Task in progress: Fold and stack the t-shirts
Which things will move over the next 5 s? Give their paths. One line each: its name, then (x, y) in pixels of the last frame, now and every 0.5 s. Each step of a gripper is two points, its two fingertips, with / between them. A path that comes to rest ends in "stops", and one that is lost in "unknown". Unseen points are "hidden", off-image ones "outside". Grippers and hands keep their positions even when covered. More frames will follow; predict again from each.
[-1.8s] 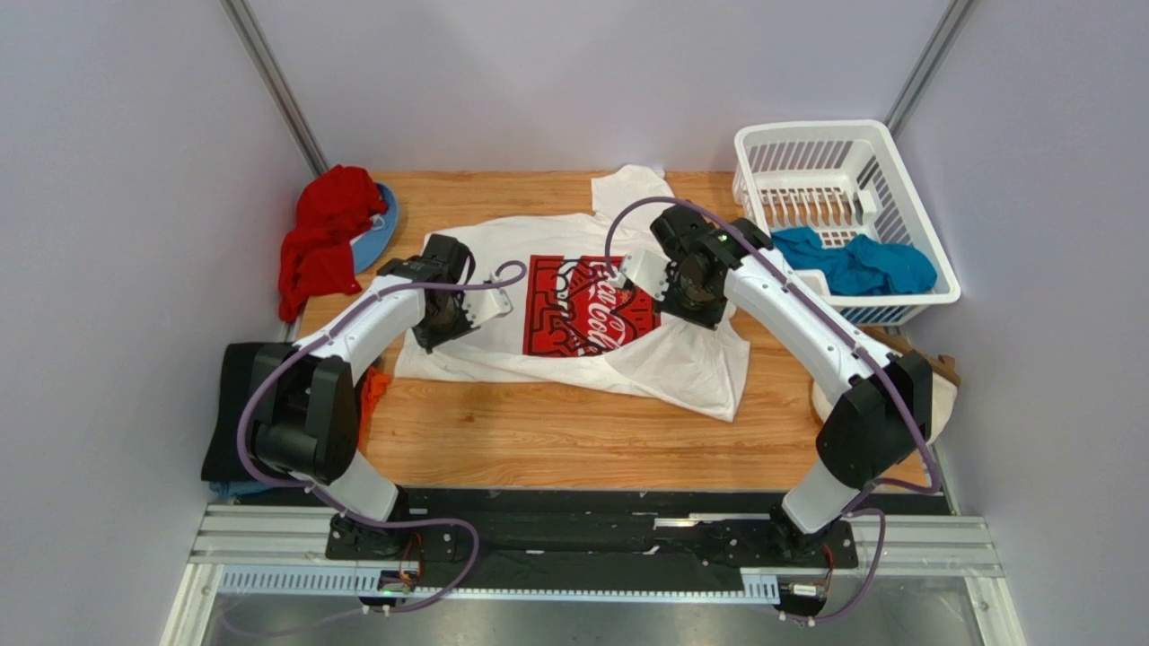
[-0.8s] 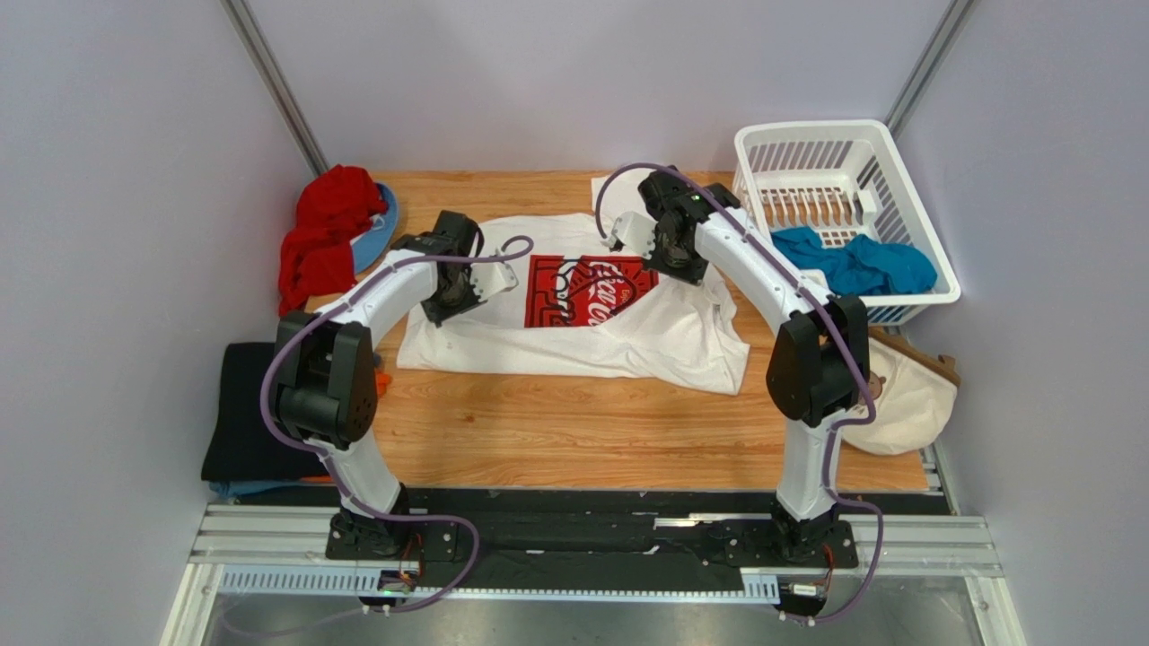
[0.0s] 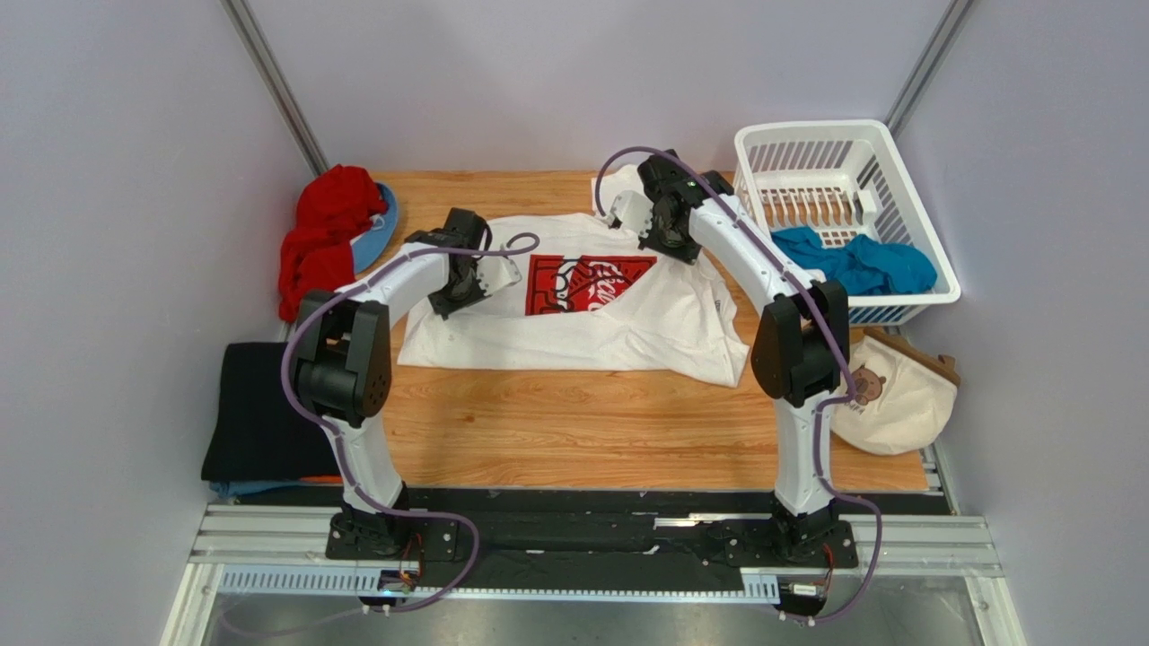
robot's left gripper: (438, 311)/(438, 311) (441, 309)/(441, 309) (439, 309)/(439, 309) (439, 305)/(439, 305) (434, 305)/(438, 312) (419, 282)/(428, 296) (413, 296)/(422, 310) (417, 299)/(425, 312) (413, 282)/(423, 295) (436, 309)/(443, 322) (437, 325)/(441, 332)
robot's right gripper: (694, 256)/(694, 256) (692, 249)/(692, 249) (685, 249)/(686, 247) (690, 265)/(699, 248) (697, 274)/(706, 257) (702, 283)/(712, 266) (703, 298)/(713, 282) (704, 304)/(714, 288) (706, 318)/(715, 302) stops

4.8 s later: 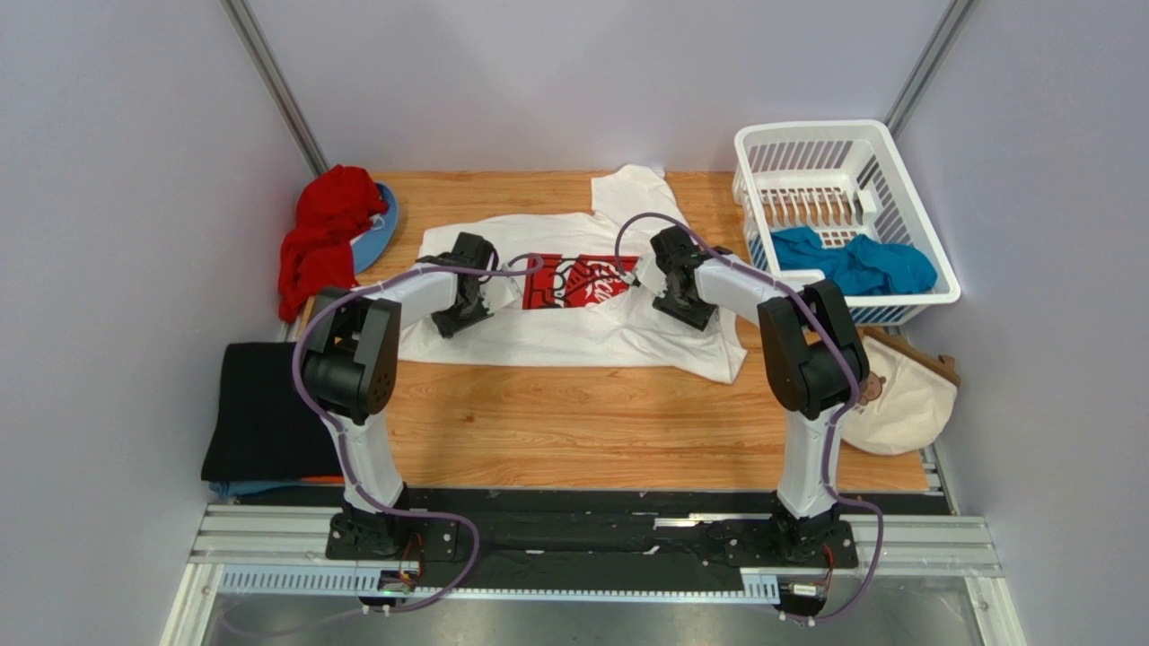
white t-shirt with red logo: (583, 287) (584, 295) (585, 313) (585, 336) (585, 350) stops
robot's left gripper: (437, 323)/(442, 332) (437, 332)/(440, 338) (439, 352)/(441, 357) (435, 374)/(437, 379) (432, 393)/(434, 398) (441, 364)/(450, 379) (440, 259)/(465, 291) (443, 246)/(466, 276) stops
robot's right gripper: (707, 322)/(716, 306) (718, 338)/(727, 321) (721, 364)/(729, 344) (725, 389)/(733, 368) (734, 410)/(742, 389) (728, 381)/(740, 355) (691, 252)/(723, 220) (671, 224)/(702, 206) (671, 227)/(695, 216) (672, 225)/(687, 217) (669, 233)/(683, 226)

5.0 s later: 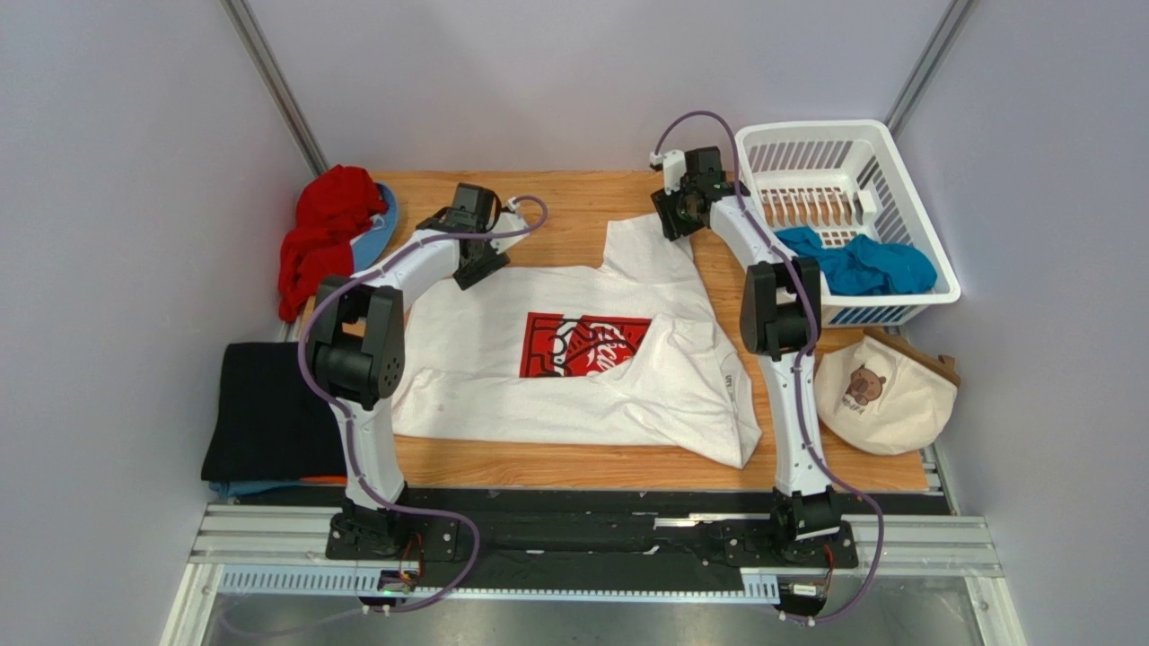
robot's left gripper: (445, 249)/(463, 277) (441, 249)/(459, 276) (432, 246)/(448, 269) (448, 283)/(458, 302) (451, 287)/(459, 301) (452, 285)/(459, 298) (455, 288)/(455, 288) (449, 289)/(449, 289) (447, 290)/(447, 290) (456, 300)/(456, 300) (449, 301)/(449, 301)
robot's right gripper: (669, 234)/(683, 227) (676, 232)/(676, 232) (680, 237)/(680, 237) (682, 243)/(682, 243) (684, 245)/(684, 245) (684, 246)/(684, 246) (686, 249)/(686, 249) (696, 269)/(696, 269) (690, 256)/(690, 256) (685, 236)/(685, 236) (689, 303)/(689, 303)

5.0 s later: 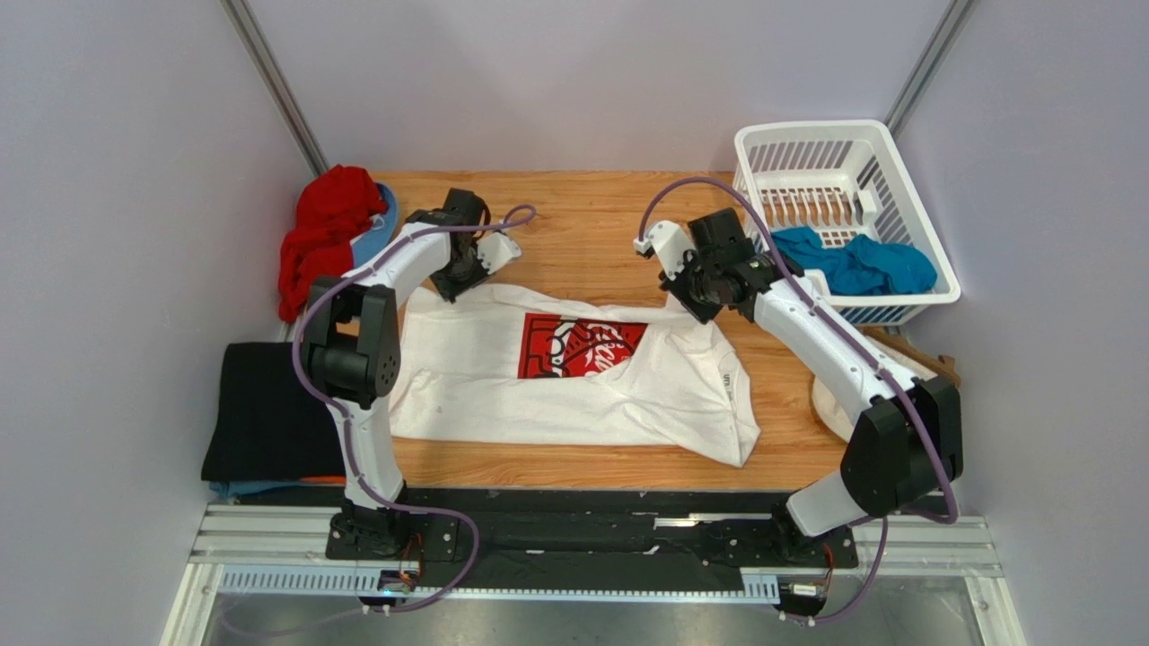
white t-shirt with red logo: (574, 371) (574, 379) (574, 384) (573, 389) stops
robot's left gripper: (449, 300)/(449, 300) (444, 310)/(444, 310) (443, 317)/(443, 317) (435, 349)/(435, 349) (430, 362)/(432, 366) (427, 368)/(431, 373) (434, 358)/(438, 363) (436, 356)/(440, 361) (447, 346)/(450, 350) stops
robot's right gripper: (689, 306)/(689, 306) (693, 330)/(693, 330) (693, 350)/(693, 350) (698, 364)/(698, 364) (699, 386)/(699, 386) (700, 407)/(700, 407) (706, 433)/(714, 416) (693, 406)/(707, 377) (679, 383)/(693, 359) (676, 374)/(688, 354) (683, 369)/(691, 356)

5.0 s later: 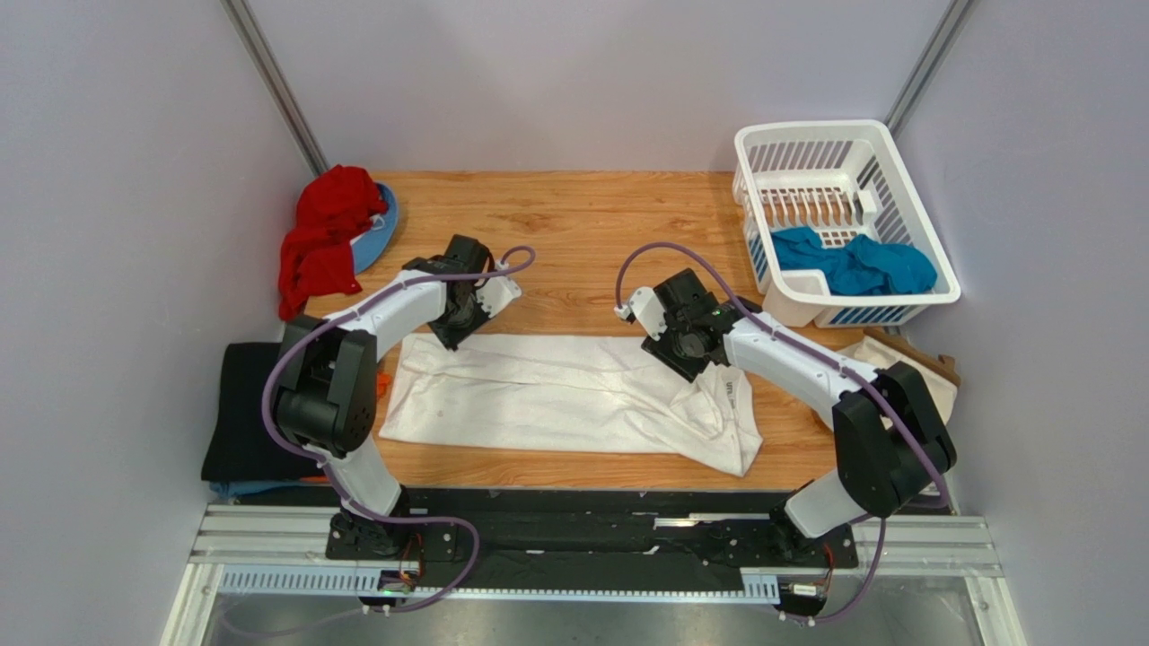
robot's right gripper: (682, 370)/(692, 356) (689, 373)/(689, 373) (667, 399)/(667, 399) (644, 441)/(647, 422) (668, 403)/(678, 373) (691, 383)/(704, 359) (697, 381)/(703, 369) (705, 374)/(705, 373) (712, 353)/(712, 353) (725, 350)/(725, 350) (730, 349)/(730, 349)

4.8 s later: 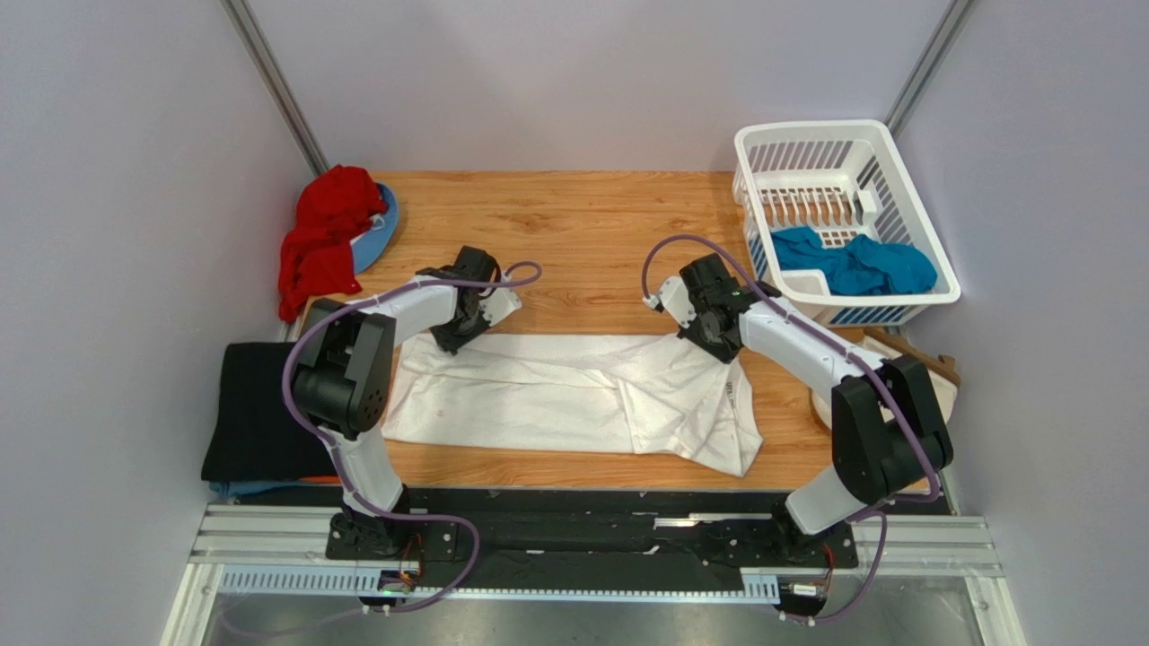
robot's left gripper: (442, 346)/(443, 347) (442, 346)/(443, 347) (441, 346)/(442, 347) (445, 346)/(446, 347) (436, 357)/(437, 358) (425, 359)/(425, 360) (423, 356)/(423, 357) (423, 356)/(423, 357) (418, 356)/(419, 357) (413, 344)/(414, 344) (427, 349)/(427, 350)
robot's right gripper: (728, 349)/(728, 349) (730, 348)/(731, 347) (728, 351)/(738, 336) (678, 359)/(687, 343) (647, 370)/(654, 355) (618, 384)/(623, 368) (612, 391)/(616, 377) (612, 388)/(612, 388) (607, 404)/(607, 404) (620, 424)/(620, 420) (622, 427)/(627, 401)

